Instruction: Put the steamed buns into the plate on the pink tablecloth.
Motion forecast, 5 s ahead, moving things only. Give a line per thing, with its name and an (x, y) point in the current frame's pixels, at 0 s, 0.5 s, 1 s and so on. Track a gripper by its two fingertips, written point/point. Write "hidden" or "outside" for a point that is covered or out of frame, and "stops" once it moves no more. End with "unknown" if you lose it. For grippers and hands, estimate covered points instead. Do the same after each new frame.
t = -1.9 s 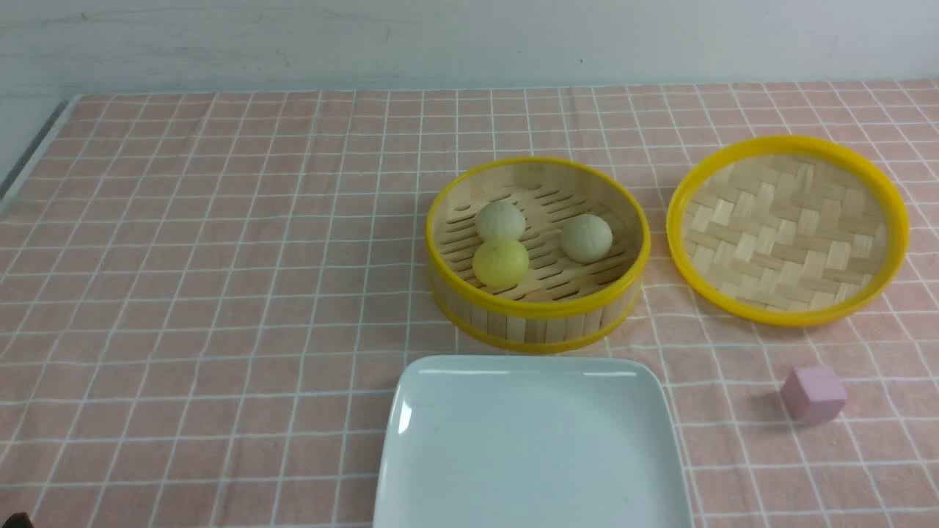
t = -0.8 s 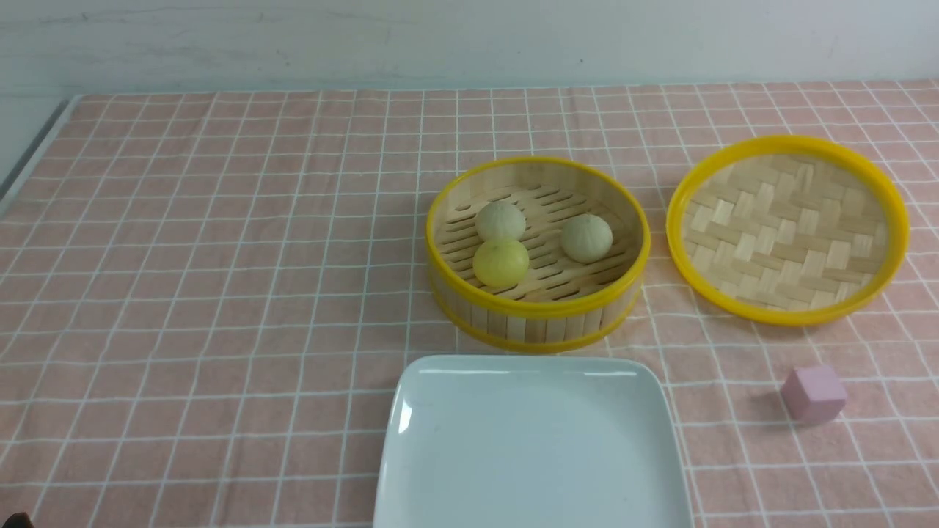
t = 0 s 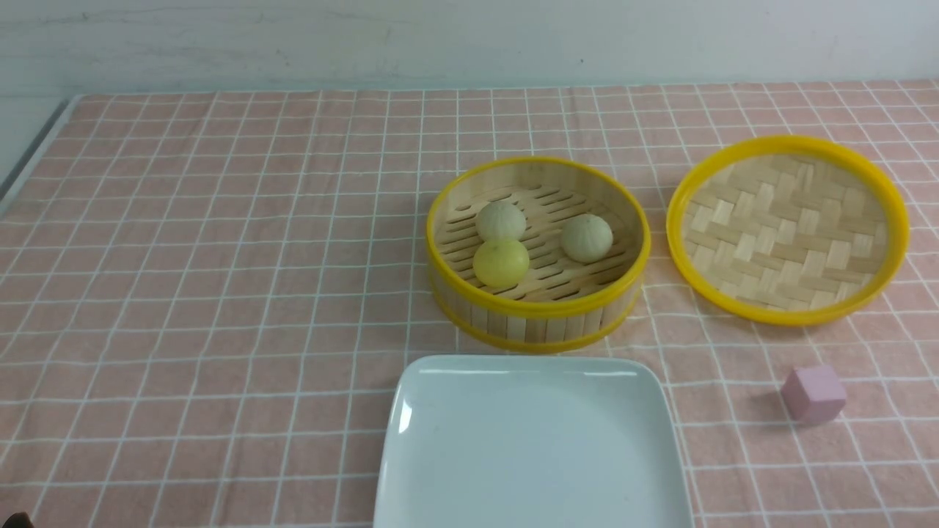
pale beige steamed bun: (587, 238) (587, 238) (587, 238) (587, 238) (587, 238) (587, 238) (586, 241) (630, 251) (613, 383) (606, 446) (606, 446)
robot's left gripper: outside outside/(44, 512) (37, 468)/(25, 443) (17, 460)/(18, 442) (102, 495)/(102, 495) (163, 461)/(164, 460) (163, 461)/(166, 459) (162, 462)/(167, 458) (159, 464)/(167, 459) (155, 474)/(164, 468) (142, 467)/(159, 457)
robot's right gripper: outside outside outside outside (717, 485)/(730, 475) (565, 224)/(602, 210) (575, 258)/(600, 250) (636, 207)/(639, 207) (593, 456)/(606, 447) (649, 370)/(692, 340) outside

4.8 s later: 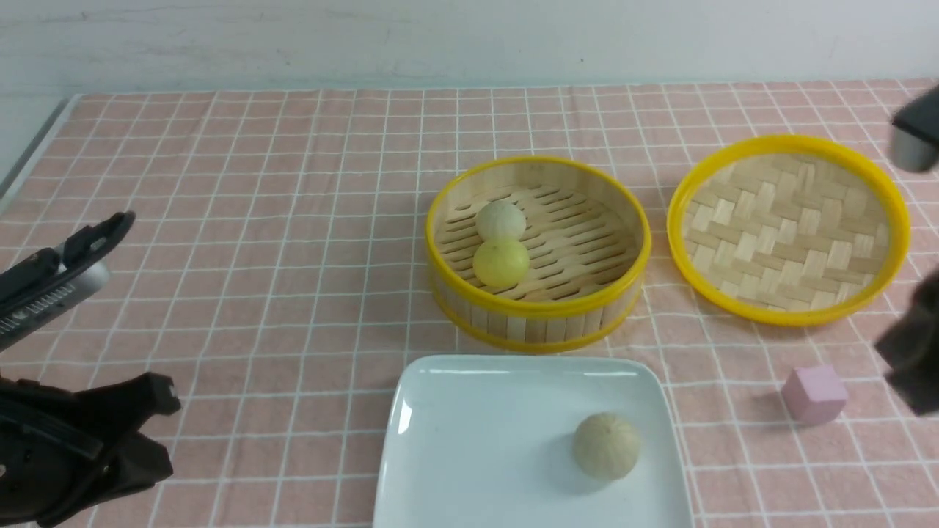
yellow steamed bun: (500, 263) (500, 263) (500, 263) (500, 263) (498, 193) (497, 123) (499, 302) (504, 441) (500, 443) stops
robot's left gripper: (150, 468)/(162, 461) (180, 334)/(219, 313) (456, 227)/(495, 224) (485, 221)/(523, 226) (465, 247)/(514, 252) (505, 228)/(508, 228) (473, 333)/(476, 334) (492, 434)/(524, 439) (501, 304)/(546, 307) (512, 195)/(516, 194) (475, 217)/(521, 215)
robot's right gripper: (865, 345)/(867, 343) outside outside outside outside stops

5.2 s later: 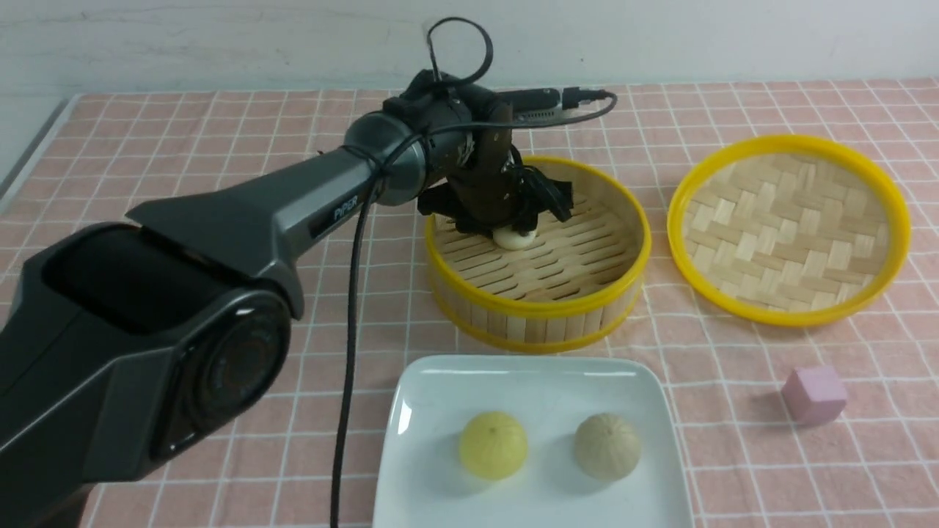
white steamed bun: (514, 227) (503, 179) (418, 91) (466, 327) (516, 436) (546, 392) (539, 400) stops
robot's left gripper: (493, 232)/(524, 231) (503, 172)/(506, 172) (418, 85)/(422, 85) (449, 452)/(453, 453) (528, 413)/(534, 413) (541, 384)/(562, 382) (529, 405)/(576, 403) (512, 349)/(581, 358) (532, 288)/(534, 288) stops

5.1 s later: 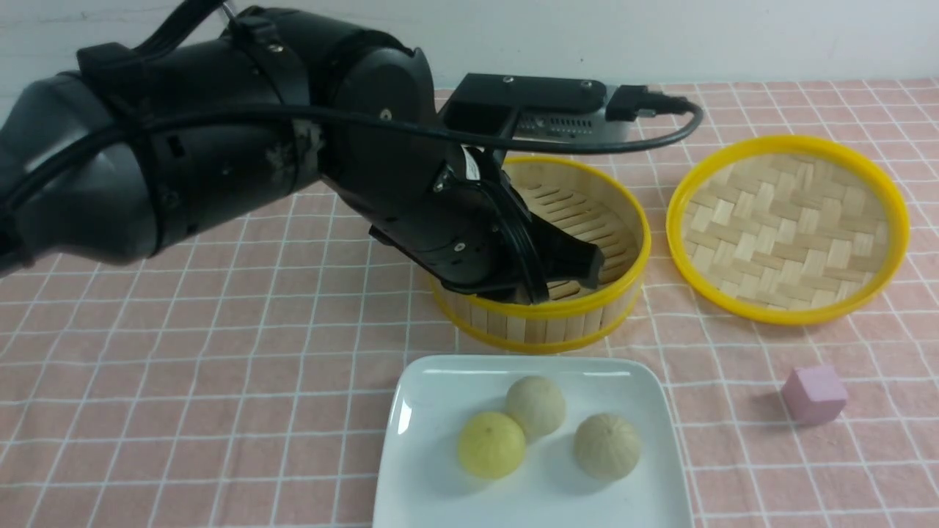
robot's left gripper: (527, 289)/(529, 290) (525, 289)/(528, 289) (524, 288)/(527, 288) (454, 159)/(459, 160) (167, 170)/(175, 172) (263, 375)/(265, 375) (310, 407)/(313, 408) (289, 433)/(293, 435) (72, 480)/(78, 479) outside outside

